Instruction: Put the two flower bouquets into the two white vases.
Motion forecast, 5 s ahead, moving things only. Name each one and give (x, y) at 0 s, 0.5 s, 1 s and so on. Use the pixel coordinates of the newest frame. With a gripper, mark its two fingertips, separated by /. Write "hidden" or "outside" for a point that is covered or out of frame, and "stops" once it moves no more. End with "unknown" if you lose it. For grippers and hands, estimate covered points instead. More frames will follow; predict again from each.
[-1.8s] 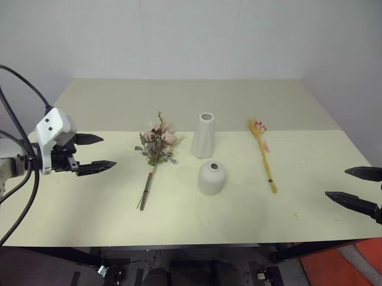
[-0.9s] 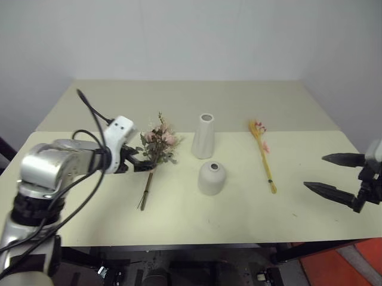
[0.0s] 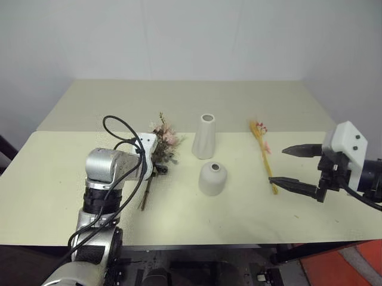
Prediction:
pink rose bouquet: (158, 150) (160, 144) (151, 80) (156, 38) (174, 36) (182, 43) (201, 42) (225, 47) (255, 54) (236, 65) (216, 76)
yellow wheat bouquet: (262, 148) (262, 148) (267, 150) (270, 151) (270, 151) (270, 151) (270, 151) (270, 151) (270, 151) (267, 150) (264, 150)
left gripper: (151, 166)/(167, 171) (154, 163)/(161, 165) (164, 101)/(168, 101) (178, 58)/(181, 57) (194, 56)/(197, 54) (199, 68)/(202, 66) (210, 73)/(214, 73) (212, 86)/(224, 91) (210, 94)/(232, 106) (192, 95)/(212, 107) (174, 97)/(192, 108)
right gripper: (282, 151)/(268, 179) (285, 155)/(269, 181) (289, 155)/(271, 180) (292, 154)/(273, 179) (295, 154)/(275, 179) (297, 155)/(276, 179) (298, 154)/(277, 177) (301, 154)/(278, 177) (303, 155)/(280, 177) (308, 150)/(284, 170) (313, 145)/(288, 164)

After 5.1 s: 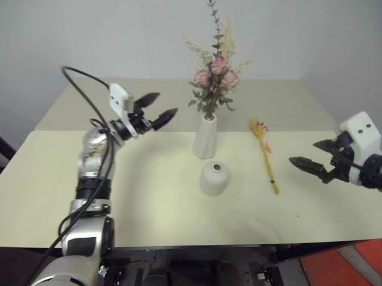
pink rose bouquet: (214, 76) (212, 75) (211, 75) (209, 75) (208, 77) (204, 77) stops
yellow wheat bouquet: (264, 150) (264, 149) (263, 149) (269, 133) (314, 62) (282, 47) (261, 59) (251, 67) (250, 70) (255, 66) (253, 68)
left gripper: (160, 93)/(178, 108) (156, 107)/(172, 128) (152, 121)/(166, 148) (150, 125)/(163, 154) (149, 115)/(160, 145) (143, 119)/(151, 150) (136, 122)/(146, 153) (134, 120)/(145, 151) stops
right gripper: (313, 144)/(289, 159) (297, 145)/(279, 159) (281, 147)/(268, 159) (275, 145)/(270, 150) (297, 103)/(293, 103) (254, 91)/(250, 89) (234, 110)/(230, 109) (227, 121)/(223, 119) stops

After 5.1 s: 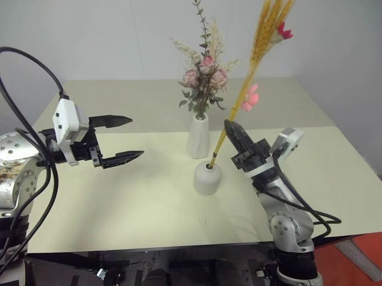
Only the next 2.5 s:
yellow wheat bouquet: (252, 68) (244, 77) (235, 84) (233, 88) (233, 92) (229, 111)
right gripper: (229, 121)/(224, 120) (224, 126)/(221, 126) (220, 133)/(215, 133) (219, 136)/(214, 136) (220, 139)/(215, 139) (230, 158)/(214, 170)

